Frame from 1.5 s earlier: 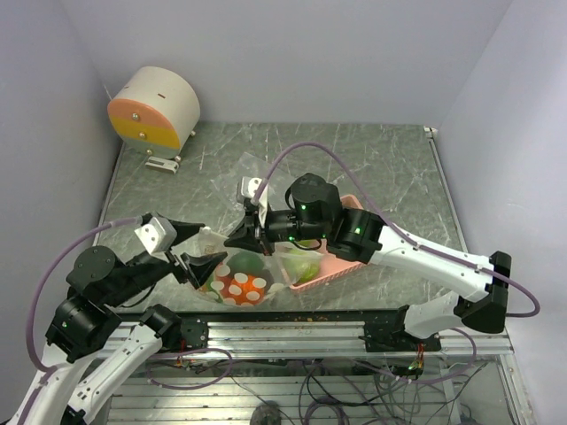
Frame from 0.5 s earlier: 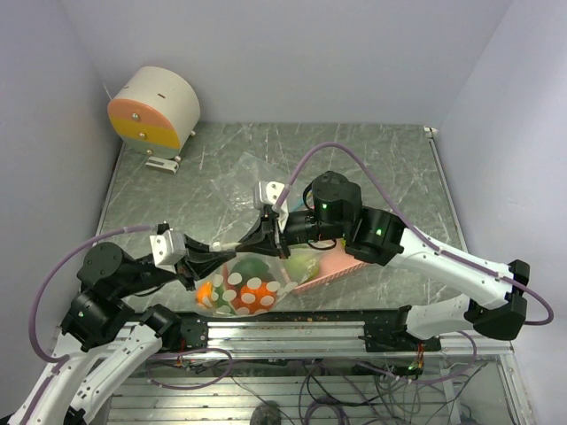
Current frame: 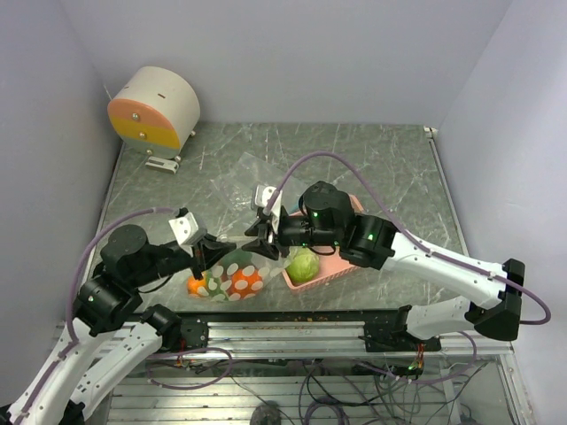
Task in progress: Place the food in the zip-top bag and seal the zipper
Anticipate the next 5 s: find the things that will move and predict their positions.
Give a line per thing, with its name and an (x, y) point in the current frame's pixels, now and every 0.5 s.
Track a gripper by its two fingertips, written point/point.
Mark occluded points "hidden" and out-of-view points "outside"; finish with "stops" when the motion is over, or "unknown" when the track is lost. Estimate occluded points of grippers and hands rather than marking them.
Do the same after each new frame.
polka-dot zip-top bag: (235, 269) (241, 270) (248, 271) (249, 271) (249, 271) (250, 271) (247, 271) (243, 271) (232, 269) (224, 267) (209, 240)
small orange fruit: (199, 284) (203, 283) (206, 281) (207, 282) (207, 283) (207, 285) (204, 287) (201, 288) (187, 287) (178, 288) (177, 270)
red-orange vegetable: (243, 282) (246, 282) (250, 283) (250, 284) (250, 285) (251, 286) (248, 287) (243, 288) (234, 285) (225, 283) (213, 253)
dark green avocado: (236, 262) (240, 263) (244, 264) (245, 264) (245, 265) (245, 266) (242, 266) (238, 266) (227, 263) (218, 261) hidden
robot's left gripper: (236, 244)/(236, 244) (243, 250)/(243, 250) (245, 249)/(245, 249) (245, 249)/(245, 249) (244, 249)/(244, 249) (243, 249)/(243, 249) (241, 249)/(241, 249) (234, 249)/(234, 249) (220, 245)/(220, 245) (210, 243)/(210, 243) (204, 241)/(204, 241)
robot's right gripper: (242, 247)/(244, 235) (246, 238)/(247, 220) (240, 247)/(238, 236) (234, 245)/(232, 234) (232, 243)/(230, 227) (229, 241)/(228, 236) (230, 241)/(230, 239) (239, 239)/(239, 237) (267, 239)/(267, 237) (280, 235)/(280, 233) (282, 231)/(284, 217)

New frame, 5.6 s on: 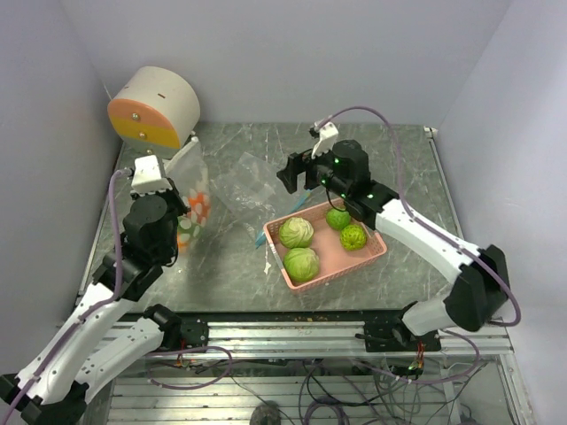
polka-dot zip-top bag: (187, 197) (191, 221) (191, 226) stops
clear bag with blue zipper: (259, 197) (259, 197) (259, 197) (261, 179) (273, 137) (264, 156) (263, 160) (270, 161) (245, 157) (243, 183) (234, 179)
small orange fruit: (178, 243) (195, 258) stops
red-orange vegetable: (197, 206) (198, 228) (200, 222) (200, 222) (200, 222) (200, 222) hidden (200, 222) stops
robot's left gripper: (171, 180)/(171, 180) (173, 200)/(192, 194) (143, 191)/(174, 178) (153, 196)/(186, 196) (204, 191)/(231, 201) (232, 178)/(251, 192) (243, 177)/(258, 186) (251, 179)/(260, 183) (219, 169)/(219, 169) (221, 197)/(221, 197) (207, 187)/(207, 187)
robot's right gripper: (278, 173)/(304, 161) (264, 197)/(286, 182) (257, 217)/(276, 201) (267, 195)/(268, 194) (277, 145)/(277, 145) (269, 161)/(270, 161) (269, 166)/(269, 166) (268, 174)/(268, 174) (284, 169)/(284, 169) (286, 178)/(305, 177) (298, 219)/(323, 221)

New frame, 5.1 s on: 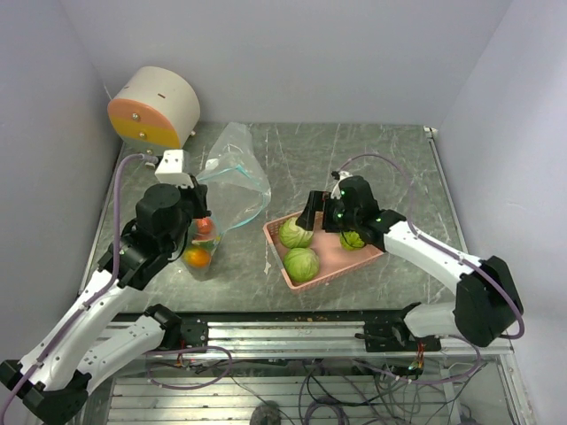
clear bag with blue zipper: (232, 179) (241, 186) (247, 189) (253, 189) (256, 187) (253, 183) (259, 180) (264, 181) (265, 200) (261, 203) (252, 211)
pale green cabbage: (296, 233) (295, 232) (290, 228) (280, 222) (260, 224) (266, 199) (274, 186) (269, 182) (255, 213) (248, 218) (241, 229)
robot's left gripper: (205, 186)/(205, 186) (217, 191)/(217, 191) (219, 192)/(219, 192) (230, 188)/(230, 188) (239, 187)/(239, 187) (246, 189)/(246, 189) (266, 193)/(266, 193) (268, 198)/(268, 198) (265, 199)/(265, 199) (236, 191)/(236, 191) (237, 209)/(237, 209)
robot's right gripper: (297, 222)/(323, 223) (287, 232)/(312, 232) (299, 227)/(309, 226) (284, 226)/(289, 218) (264, 224)/(270, 214) (266, 201)/(279, 194) (271, 189)/(287, 185) (264, 188)/(296, 178) (272, 191)/(305, 175) (313, 199)/(347, 197) (323, 222)/(354, 223)

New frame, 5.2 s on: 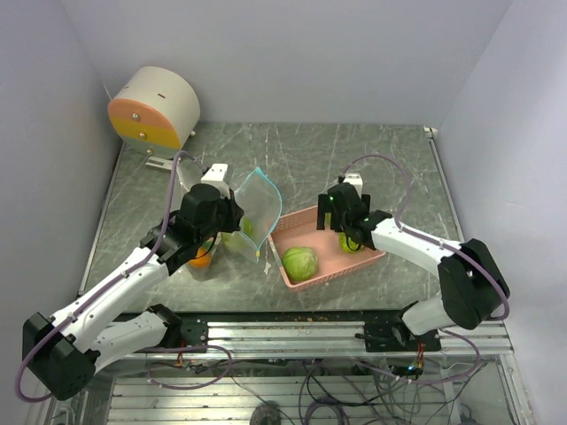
green cabbage: (299, 263) (299, 263) (299, 263) (299, 263) (299, 263) (299, 263) (299, 263) (302, 264) (286, 245) (260, 215) (260, 198)
small bumpy green fruit: (341, 218) (335, 208) (318, 198) (277, 196) (251, 203) (240, 209) (239, 209) (240, 209) (239, 209) (239, 210) hidden
robot's right gripper: (322, 219)/(353, 220) (336, 219)/(351, 219) (313, 201)/(326, 196) (257, 213)/(267, 204) (252, 196)/(279, 184) (290, 191)/(321, 182) (290, 247)/(319, 237) (291, 263)/(313, 256) (300, 230)/(312, 224) (263, 215)/(273, 206) (257, 195)/(273, 188)

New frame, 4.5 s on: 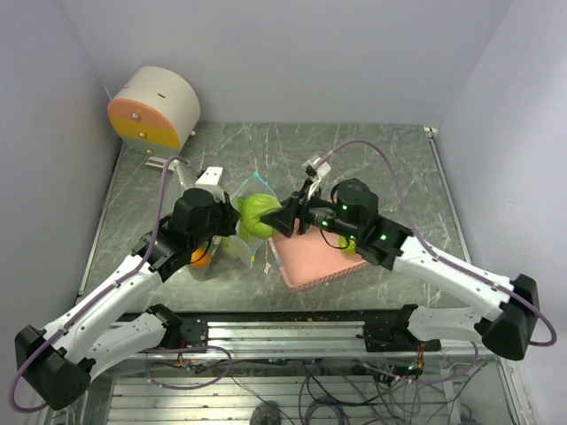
green cabbage: (260, 216) (260, 199) (256, 206) (253, 213) stops
bumpy yellow-green fruit: (352, 240) hidden (352, 240) (352, 240) (352, 240) hidden (348, 234) (350, 234) (349, 232) (327, 214) (282, 206)
robot's right gripper: (264, 215)/(274, 206) (258, 195)/(272, 189) (250, 195)/(281, 184) (306, 204)/(340, 203) (330, 228)/(362, 232) (343, 240)/(355, 242) (311, 215)/(321, 213) (331, 223)/(364, 226) (334, 228)/(363, 230) (332, 219)/(354, 221) (270, 200)/(287, 192)

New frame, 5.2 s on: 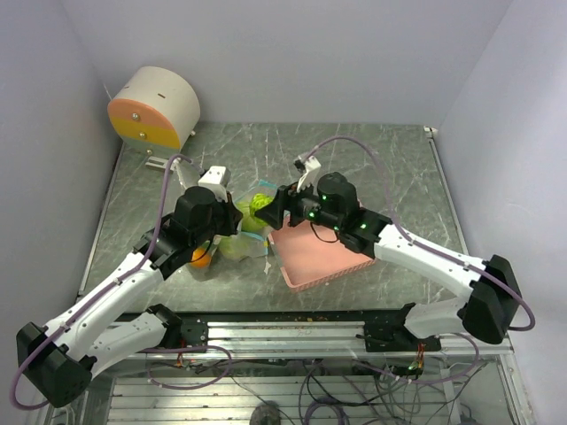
clear bag with blue zipper: (252, 222) (257, 225) (267, 230) (266, 237) (260, 241) (255, 245) (251, 248) (248, 250) (244, 251) (246, 260) (249, 267)
pale green cabbage: (235, 244) (242, 247) (254, 252) (254, 257) (245, 261) (239, 264) (240, 273) (236, 276) (223, 272) (225, 279) (228, 285)
green cabbage: (251, 216) (259, 217) (272, 220) (272, 228) (265, 234) (261, 239) (260, 248) (259, 254) (259, 258) (266, 267) (270, 274)
bumpy yellow-green fruit: (263, 207) (260, 216) (267, 220) (265, 234) (257, 250) (250, 257) (243, 259) (238, 259) (234, 257) (239, 264) (243, 269)
robot's left gripper: (242, 214)/(242, 214) (244, 214)/(244, 214) (254, 215)/(254, 215) (252, 225)/(252, 225) (250, 235)/(250, 235) (252, 233)/(252, 233) (243, 224)/(244, 224) (183, 201)/(210, 223) (220, 225)/(233, 243) (226, 237)/(236, 256) (237, 241)/(243, 255)
robot's right gripper: (258, 212)/(274, 203) (254, 222)/(279, 206) (258, 231)/(274, 205) (259, 256)/(261, 233) (271, 273)/(271, 249) (262, 280)/(265, 257) (261, 259)/(262, 258) (242, 236)/(243, 235) (239, 243)/(240, 241) (241, 249)/(241, 247) (244, 257)/(244, 255)

